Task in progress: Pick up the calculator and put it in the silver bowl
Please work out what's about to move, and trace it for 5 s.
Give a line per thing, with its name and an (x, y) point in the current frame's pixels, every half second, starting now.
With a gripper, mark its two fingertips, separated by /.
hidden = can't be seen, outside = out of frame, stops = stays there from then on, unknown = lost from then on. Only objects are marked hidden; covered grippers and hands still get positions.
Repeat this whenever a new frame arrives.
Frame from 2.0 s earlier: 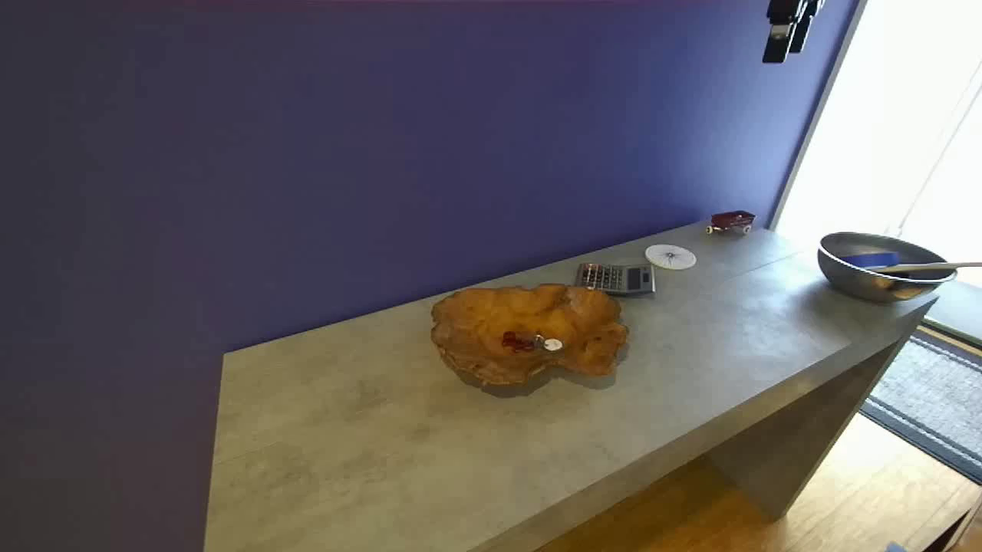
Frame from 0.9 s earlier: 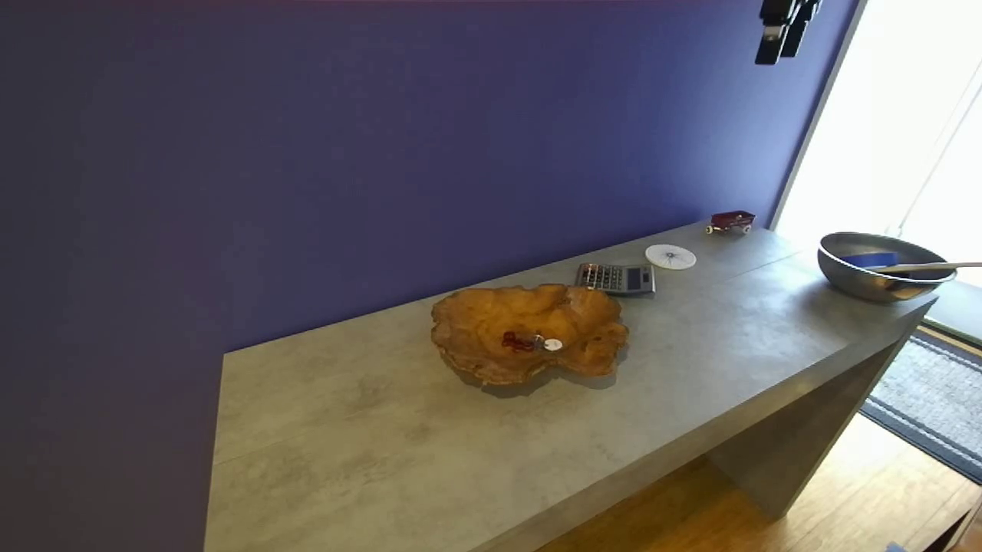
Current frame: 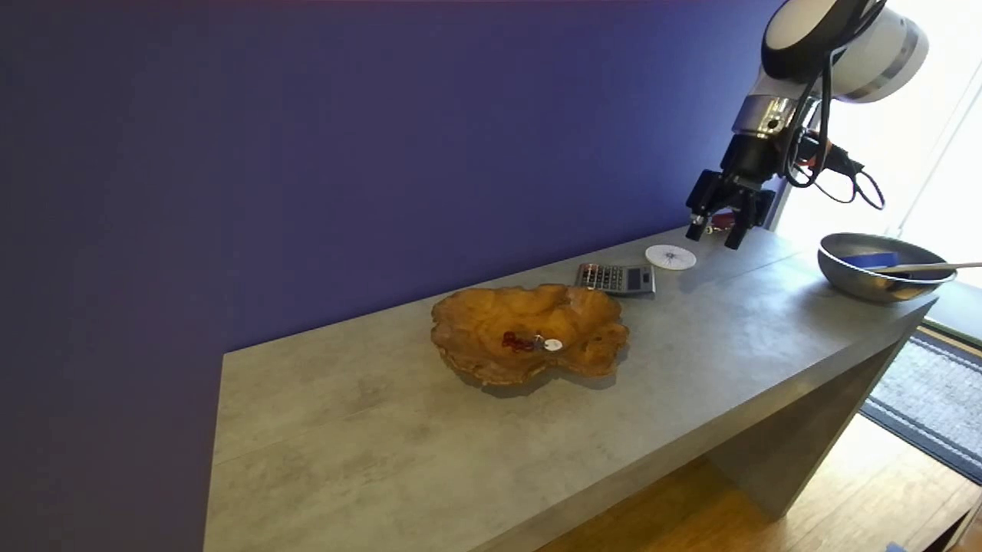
gray calculator: (615, 279) (615, 279) (615, 279) (615, 279) (615, 279) (613, 278) (607, 269) (598, 249) (594, 244) (657, 259) (696, 268)
gripper: (730, 247)/(694, 240) (719, 239)/(684, 225) (693, 261)/(667, 234) (683, 265)/(658, 238) (661, 276)/(637, 249) (656, 287)/(634, 261) (629, 282)/(620, 270) (620, 256)/(618, 250) (610, 242)/(609, 236) (684, 258)/(684, 252) (723, 262)/(724, 257)

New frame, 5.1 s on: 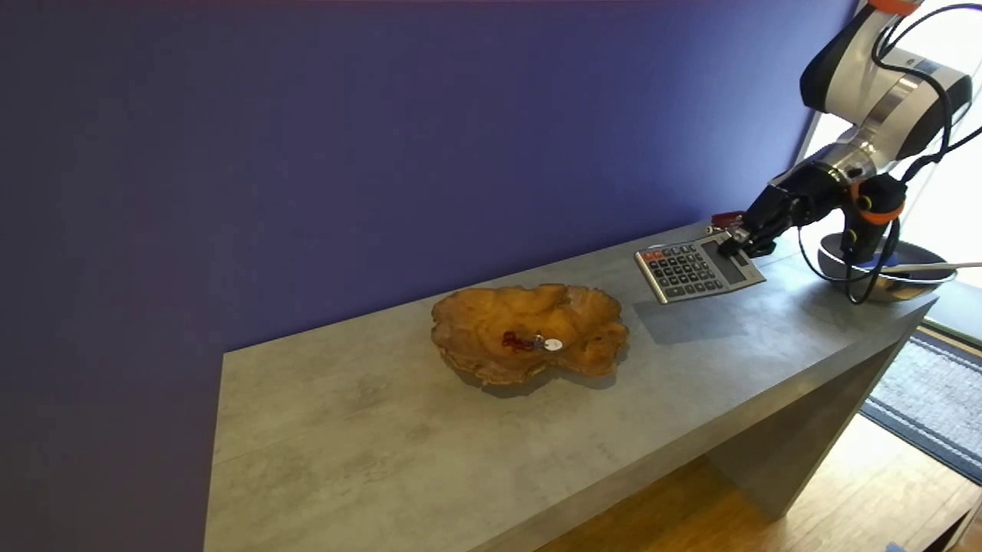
gray calculator: (698, 268) (767, 258) (784, 224) (838, 216) (863, 223) (882, 234) (897, 229) (887, 231) (858, 228) (823, 221) (827, 227)
silver bowl: (885, 267) (885, 267) (885, 267) (885, 267) (888, 267) (891, 268) (896, 269) (893, 269) (867, 265) (831, 261) (824, 258)
blue spatula with wooden handle: (918, 264) (918, 264) (918, 264) (918, 264) (921, 264) (924, 264) (927, 267) (920, 266) (902, 262) (878, 256) (881, 251)
gripper: (726, 263)/(727, 257) (797, 258)/(796, 251) (818, 225)/(817, 219) (870, 219)/(869, 213) (901, 204)/(900, 198) (924, 236)/(921, 230) (933, 226)/(930, 220) (929, 228)/(926, 223) (897, 230)/(894, 225) (854, 216)/(851, 211) (857, 223)/(855, 218)

